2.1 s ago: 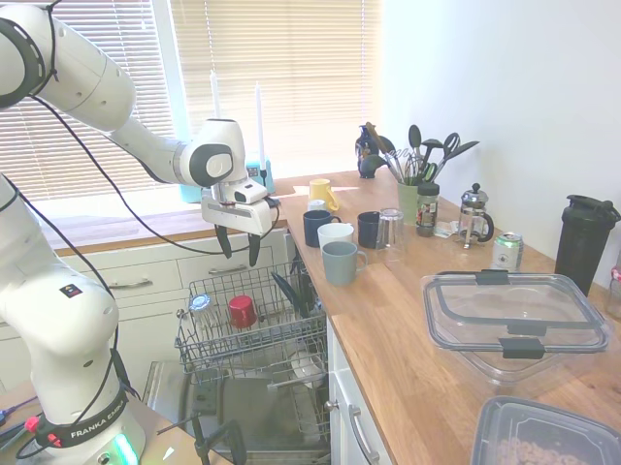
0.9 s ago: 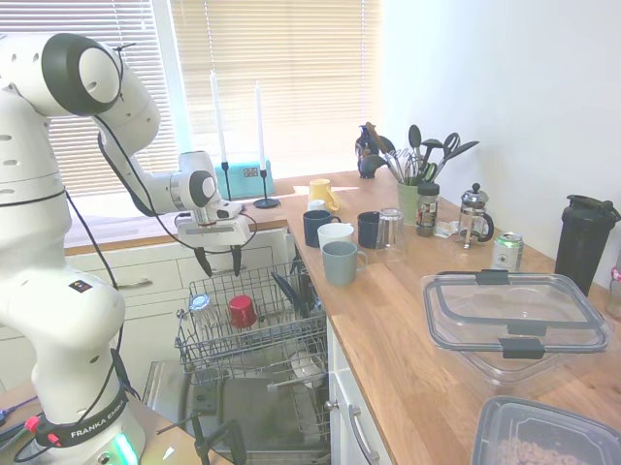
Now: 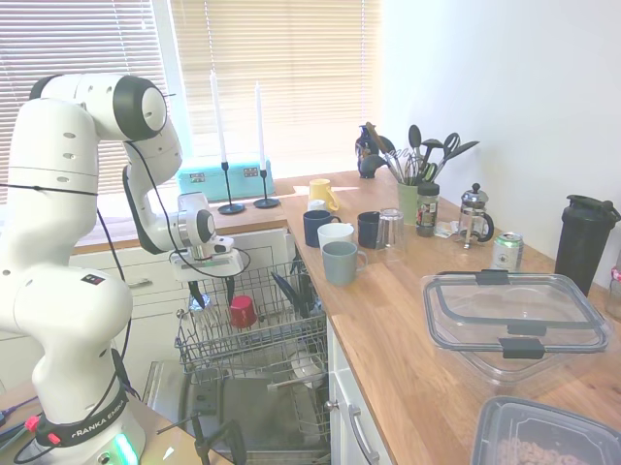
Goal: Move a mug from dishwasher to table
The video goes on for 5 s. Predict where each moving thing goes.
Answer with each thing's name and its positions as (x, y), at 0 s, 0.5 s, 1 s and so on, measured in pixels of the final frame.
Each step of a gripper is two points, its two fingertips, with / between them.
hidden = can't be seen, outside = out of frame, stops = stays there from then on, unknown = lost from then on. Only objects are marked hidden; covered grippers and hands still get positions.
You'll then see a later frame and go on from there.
red mug: (242, 311) (242, 311) (242, 311) (241, 311) (241, 312) (241, 312) (241, 311) (239, 312) (238, 312) (238, 310) (235, 300)
gripper: (231, 303)/(205, 306) (243, 307)/(218, 313) (256, 306)/(231, 312) (257, 312)/(233, 319) (253, 315)/(229, 322) (260, 321)/(236, 327) (261, 319)/(237, 324) (256, 322)/(237, 327) (253, 324)/(242, 327) (250, 324)/(246, 326) (235, 313)/(232, 314)

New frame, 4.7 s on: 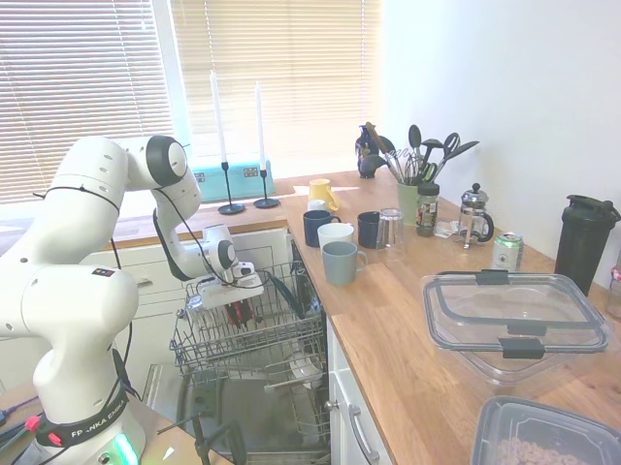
red mug: (239, 308) (233, 295) (232, 279) (244, 254) (252, 228) (264, 220) (277, 220) (289, 220) (301, 223) (305, 224) (308, 224)
gripper: (247, 323)/(243, 324) (230, 307)/(227, 307) (231, 291)/(229, 292) (239, 259)/(237, 259) (247, 239)/(244, 240) (259, 230)/(256, 230) (271, 228)/(269, 228) (279, 231)/(277, 230) (290, 233)/(288, 233) (294, 237)/(292, 237) (295, 236)/(292, 236)

